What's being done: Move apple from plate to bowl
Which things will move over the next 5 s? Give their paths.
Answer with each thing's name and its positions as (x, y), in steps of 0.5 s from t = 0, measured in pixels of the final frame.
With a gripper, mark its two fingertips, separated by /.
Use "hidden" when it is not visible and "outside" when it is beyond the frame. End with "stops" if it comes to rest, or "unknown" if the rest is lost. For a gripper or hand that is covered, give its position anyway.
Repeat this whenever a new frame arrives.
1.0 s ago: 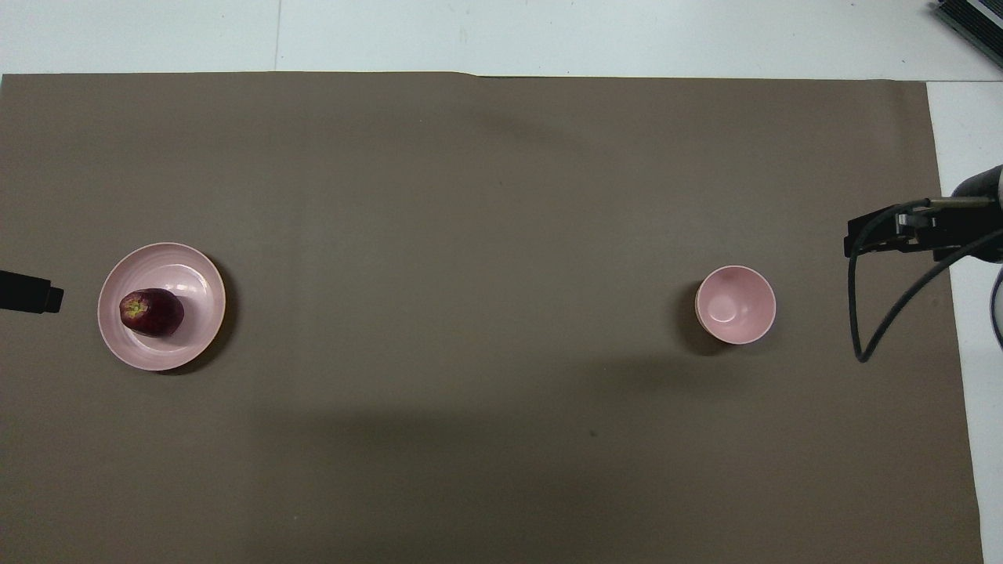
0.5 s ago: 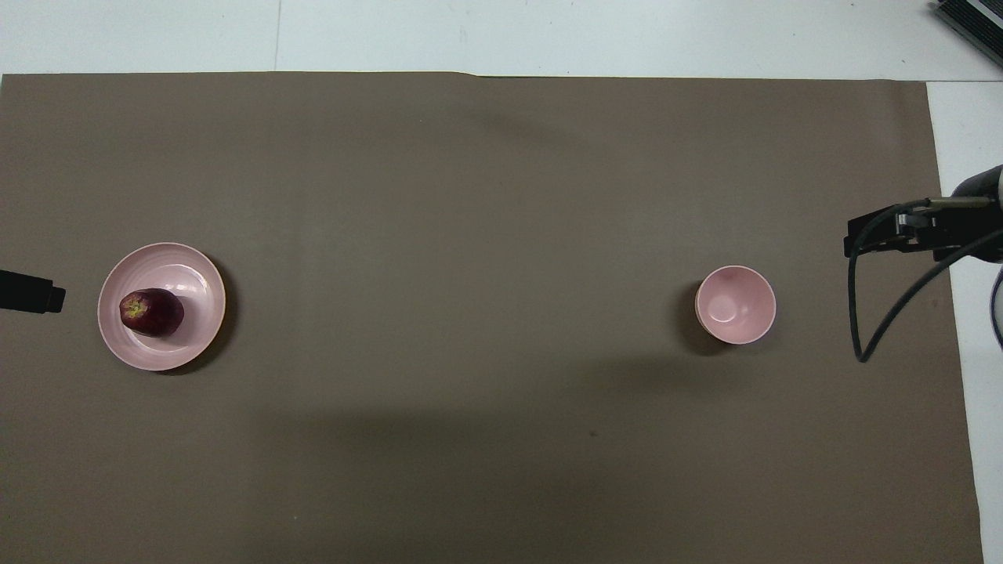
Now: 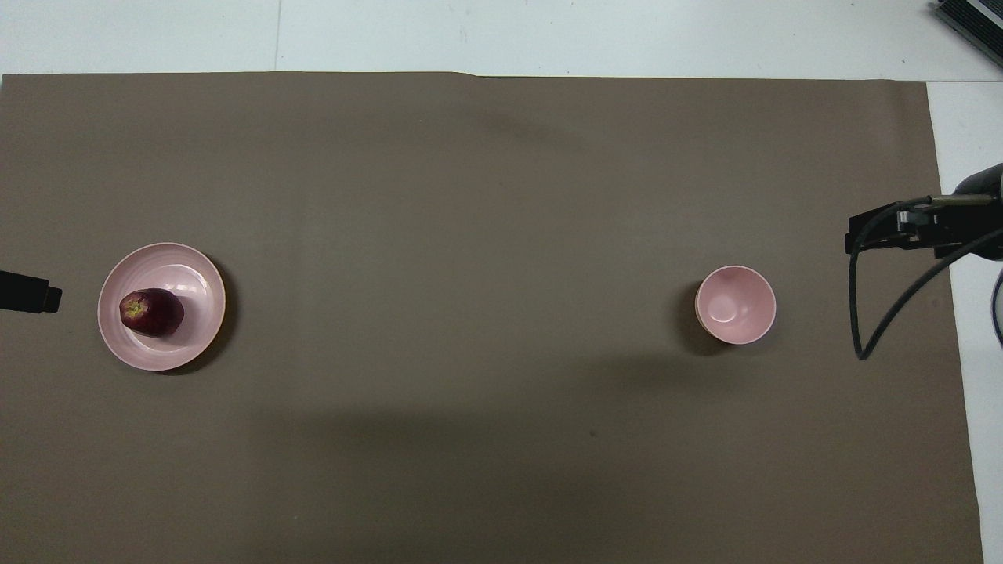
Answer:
dark red apple: (150, 312) (150, 312) (150, 312) (150, 312) (150, 312) (153, 312) (176, 309) (242, 297) (337, 292) (394, 293) (401, 294)
robot's left gripper: (47, 299)/outside (48, 299)/outside (59, 295)/outside (132, 302)/(56, 295) (153, 308)/(87, 308) (176, 306)/(118, 307) (173, 307)/(134, 306) (238, 294)/(203, 295) (338, 284)/(313, 293) (403, 286)/(376, 294) (406, 287)/(378, 296)
robot's right gripper: (936, 247)/(852, 244) (924, 251)/(841, 246) (853, 262)/(779, 249) (755, 294)/(692, 272) (636, 299)/(590, 257) (548, 298)/(520, 244) (482, 306)/(463, 246) (422, 314)/(414, 248) (409, 322)/(401, 256) (402, 329)/(393, 262) (397, 320)/(390, 269)

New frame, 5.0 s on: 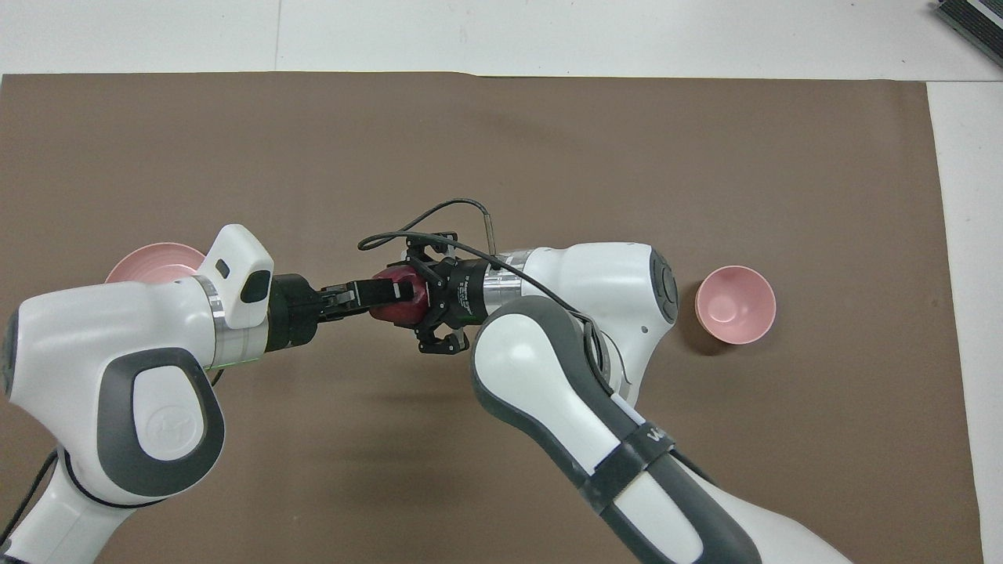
dark red apple: (401, 295) (405, 288) (477, 284) (559, 288) (655, 285) (740, 284) (733, 302) stops
robot's left gripper: (406, 287)/(379, 295) (376, 267)/(330, 276) (319, 277)/(261, 270) (206, 235)/(126, 214) (60, 256)/outside (31, 282)/outside (12, 291)/outside (19, 285)/outside (26, 297)/outside stops
robot's right gripper: (398, 320)/(391, 269) (402, 313)/(393, 265) (481, 305)/(461, 257) (570, 305)/(540, 265) (694, 287)/(653, 262) (757, 279)/(714, 264) (749, 296)/(712, 283) (791, 268)/(730, 255) (864, 236)/(792, 236) (944, 260)/(859, 256) (941, 264)/(856, 261)

